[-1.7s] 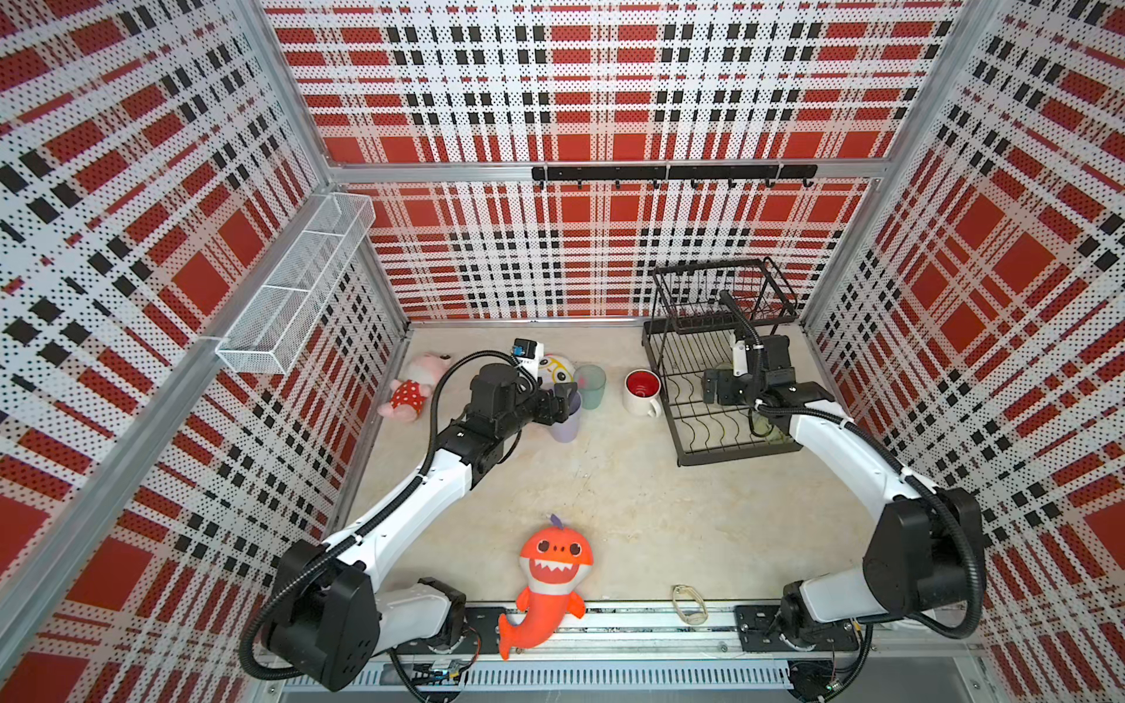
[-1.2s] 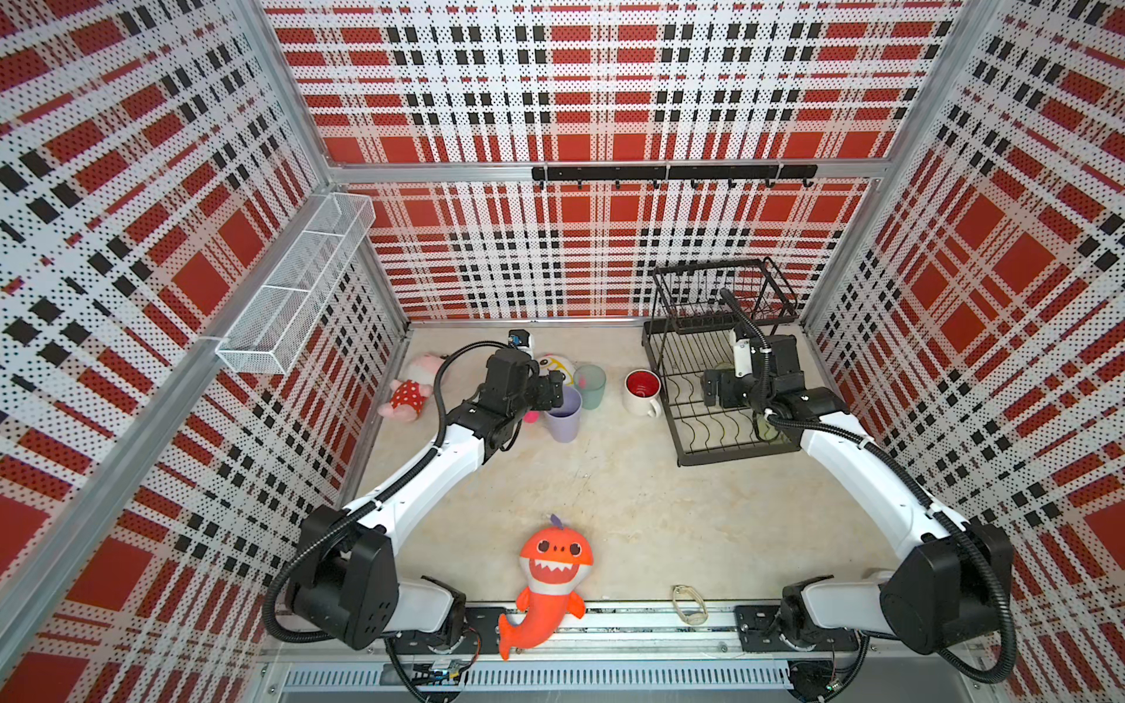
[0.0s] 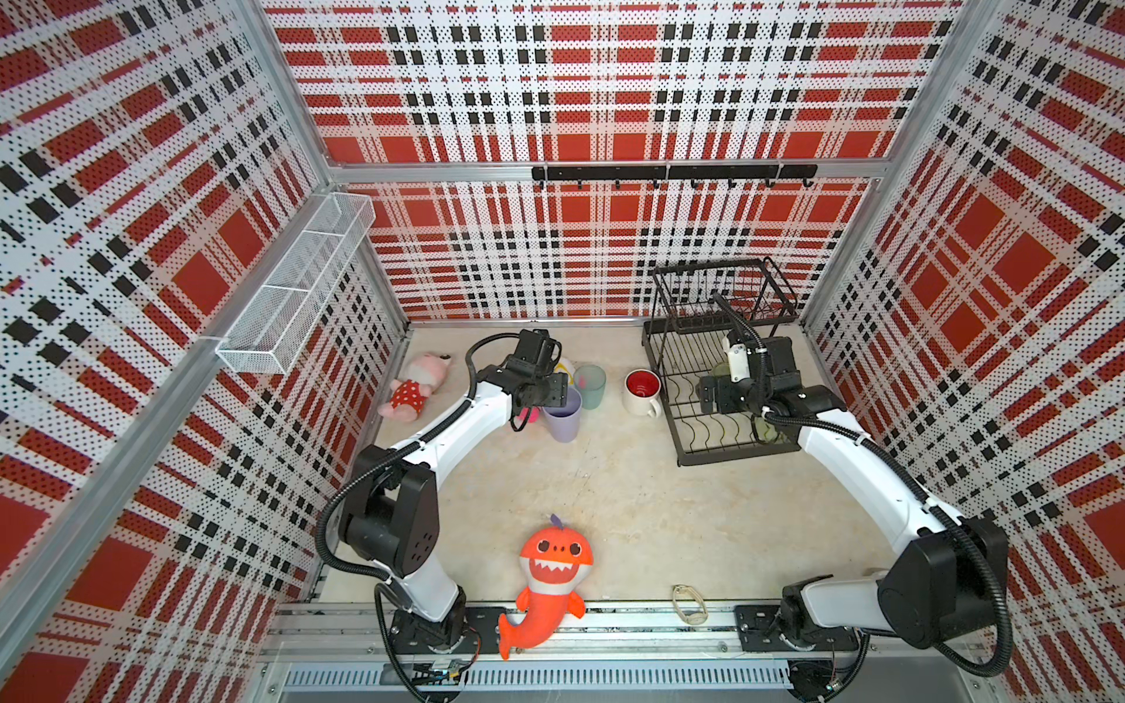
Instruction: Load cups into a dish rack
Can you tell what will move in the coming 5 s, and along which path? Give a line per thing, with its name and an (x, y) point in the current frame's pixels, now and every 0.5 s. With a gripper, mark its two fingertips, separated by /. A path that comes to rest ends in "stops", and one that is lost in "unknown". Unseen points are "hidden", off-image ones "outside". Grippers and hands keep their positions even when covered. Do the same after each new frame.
lavender plastic cup: (562, 413) (565, 414) (567, 415) (584, 395) (600, 360) (634, 356) (659, 365) (664, 367) (666, 367) (668, 366) (687, 372)
robot's left gripper: (531, 387)/(562, 389) (537, 400)/(555, 401) (548, 406)/(553, 407) (562, 393)/(565, 393) (575, 356)/(577, 356) (605, 352)/(607, 352) (632, 363)/(633, 363) (637, 363)/(638, 364) (641, 364)/(642, 364) (621, 359)/(634, 361) (577, 361)/(593, 361)
robot's right gripper: (698, 389)/(742, 384) (698, 385)/(742, 380) (705, 385)/(751, 382) (698, 378)/(741, 376) (711, 357)/(733, 371) (709, 348)/(710, 367) (697, 346)/(684, 364) (682, 352)/(669, 367) (673, 355)/(662, 369) (672, 356)/(661, 368) (694, 344)/(705, 353)

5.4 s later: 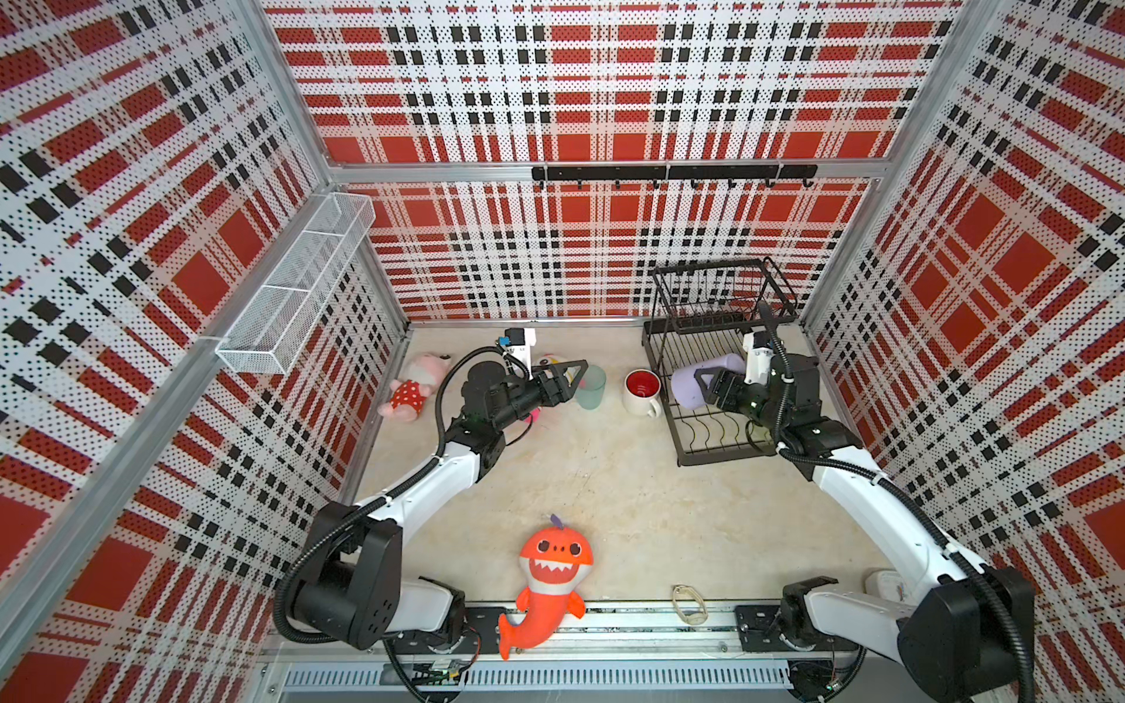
robot's right gripper: (697, 373)/(724, 379) (692, 387)/(722, 388) (687, 386)/(717, 385) (684, 383)/(714, 380) (681, 385)/(710, 378) (678, 390)/(707, 382) (672, 388)/(710, 378) (675, 380)/(715, 371) (679, 391)/(720, 383) (669, 402)/(704, 393) (680, 395)/(714, 390)

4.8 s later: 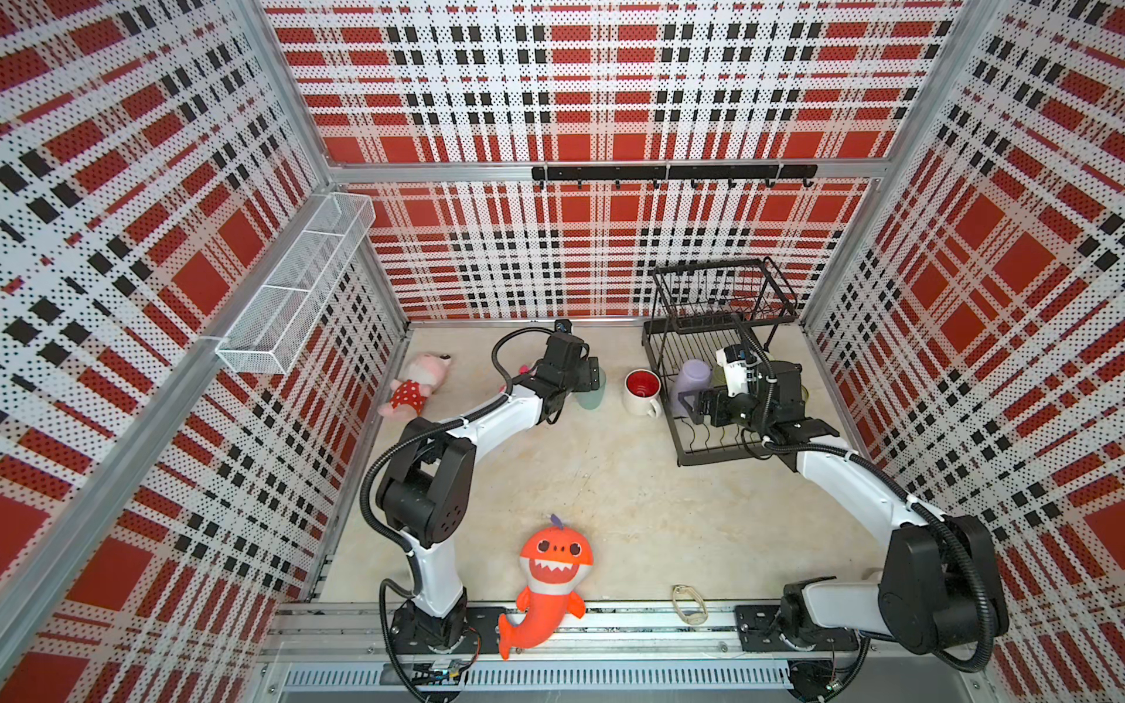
translucent teal cup: (589, 387) (589, 387) (589, 384) (590, 380) (590, 375) (603, 370) (629, 366) (647, 371) (665, 377) (677, 379) (678, 379)
robot's left gripper: (559, 367)/(594, 366) (562, 373)/(591, 371) (568, 376)/(585, 375) (572, 377)/(581, 377) (577, 378)/(579, 378) (580, 361)/(583, 361) (609, 362)/(611, 362) (635, 368)/(637, 369) (651, 372)/(653, 373) (656, 373)/(658, 373) (661, 374)/(663, 375)
robot's right gripper: (679, 397)/(712, 391) (680, 398)/(713, 393) (680, 401)/(714, 396) (681, 401)/(715, 397) (682, 401)/(716, 397) (698, 383)/(730, 383) (694, 384)/(716, 387) (693, 376)/(703, 380) (686, 375)/(685, 378) (681, 374)/(678, 376) (681, 373)/(675, 373)

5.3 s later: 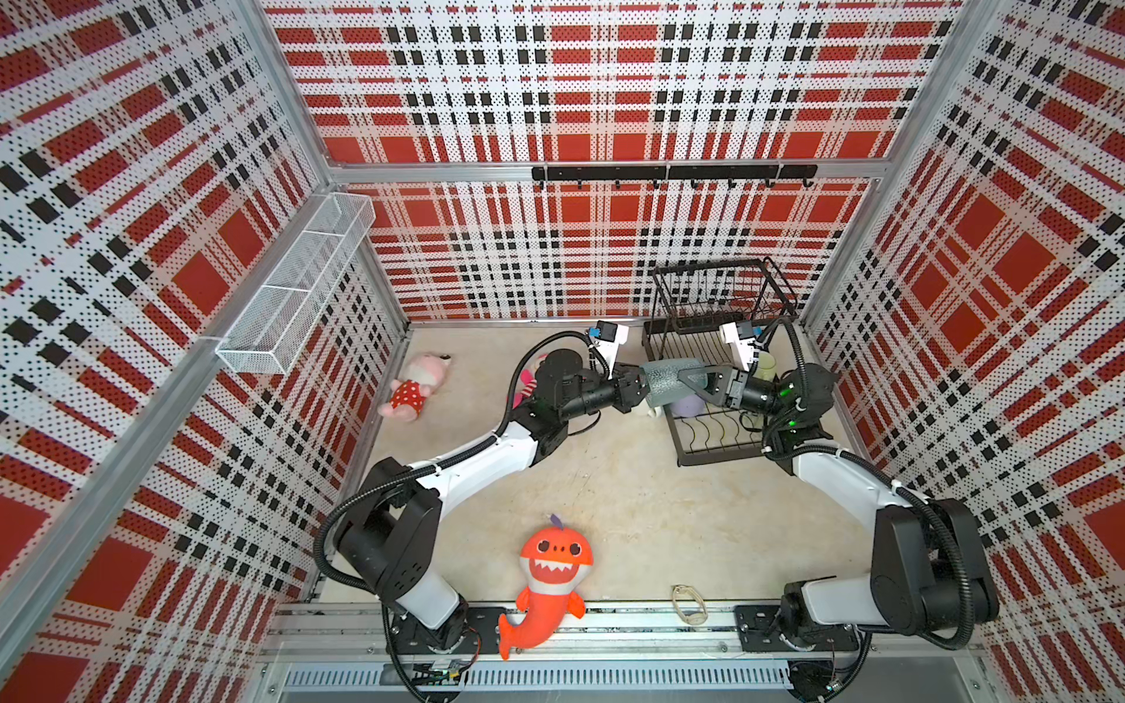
translucent teal cup: (677, 380) (677, 383) (688, 385) (708, 397) (727, 408) (734, 419) stops
robot's left gripper: (659, 372)/(664, 375) (645, 374)/(661, 380) (635, 379)/(653, 384) (631, 381)/(649, 386) (619, 380)/(640, 384) (613, 384)/(635, 387) (612, 385)/(634, 388) (608, 388)/(631, 390) (612, 374)/(638, 375) (612, 380)/(639, 381) (615, 383)/(640, 384)
robot's right gripper: (679, 374)/(674, 374) (683, 374)/(679, 375) (690, 376)/(698, 377) (707, 386)/(729, 387) (717, 402)/(746, 401) (723, 414)/(754, 413) (725, 419)/(756, 417) (723, 417)/(755, 415) (721, 410)/(761, 409) (721, 396)/(767, 395) (736, 390)/(785, 393)

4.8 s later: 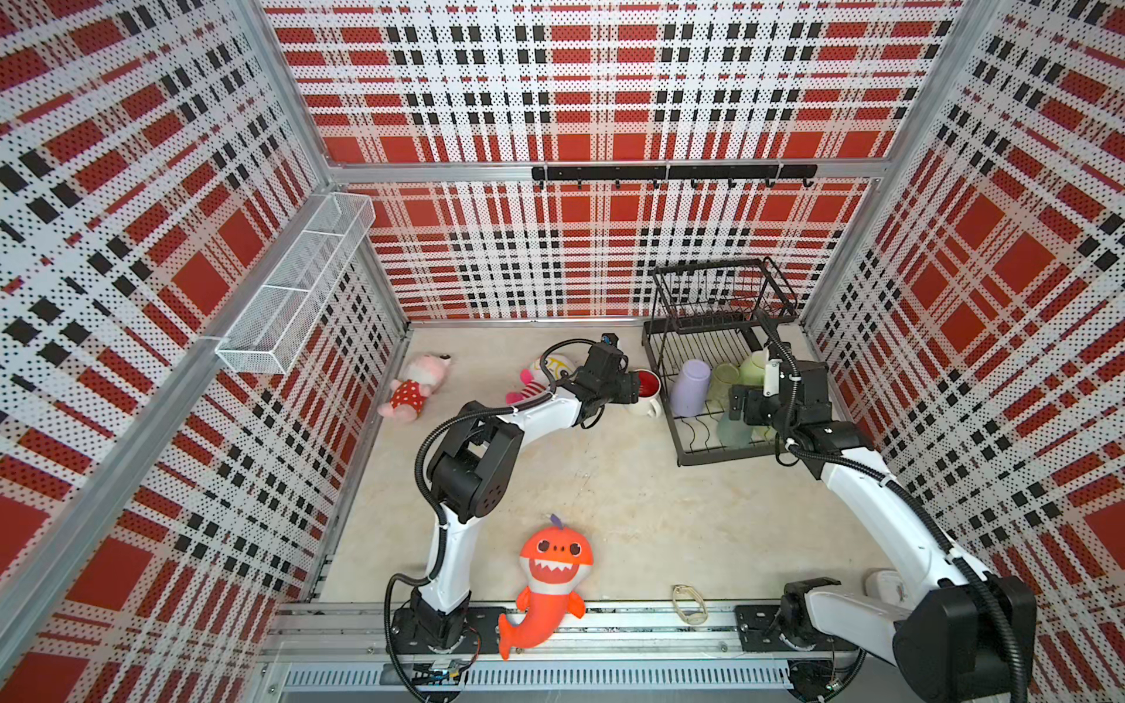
white mug with red interior: (642, 392) (642, 392) (636, 389) (631, 397) (622, 416) (619, 425) (622, 425) (622, 425) (620, 420) (640, 391) (640, 371)
robot's left gripper: (613, 382)/(640, 383) (619, 383)/(637, 385) (621, 384)/(624, 384) (619, 389)/(621, 389) (599, 412)/(602, 412) (599, 413)/(606, 414) (596, 411)/(617, 415) (602, 417)/(612, 420) (604, 415)/(608, 416) (619, 386)/(622, 386) (618, 365)/(621, 366)
robot's right gripper: (732, 392)/(780, 393) (737, 389)/(786, 392) (734, 389)/(781, 392) (733, 389)/(780, 392) (731, 390)/(779, 393) (727, 388)/(773, 391) (727, 388)/(773, 391) (727, 389)/(773, 391) (721, 390)/(765, 390) (693, 393)/(725, 390) (685, 386)/(699, 388)

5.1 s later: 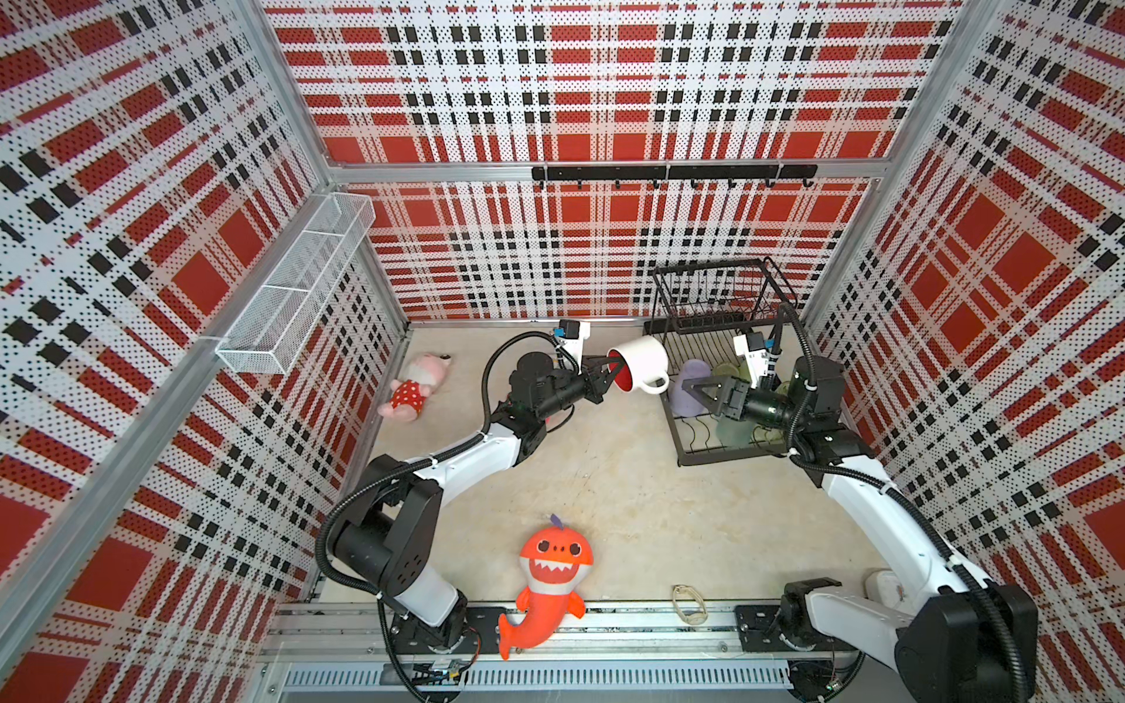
white mug with red interior: (640, 366) (644, 364) (652, 366) (654, 367) (653, 372) (653, 374) (658, 377) (687, 384) (698, 407) (700, 417) (700, 421)
robot's left gripper: (622, 359)/(625, 360) (628, 357)/(630, 358) (634, 360)/(637, 361) (636, 359)/(639, 361) (633, 366)/(636, 369) (632, 363)/(637, 368) (624, 368)/(649, 393) (607, 373)/(636, 395) (599, 372)/(631, 391) (598, 374)/(630, 392) (586, 373)/(621, 385)
robot's right gripper: (683, 385)/(693, 388) (670, 385)/(674, 389) (668, 384)/(670, 387) (667, 387)/(668, 390) (664, 395)/(664, 398) (664, 399)/(664, 400) (671, 394)/(672, 396) (698, 402)/(702, 404) (704, 423)/(711, 424) (710, 431)/(718, 430) (705, 433)/(712, 432)

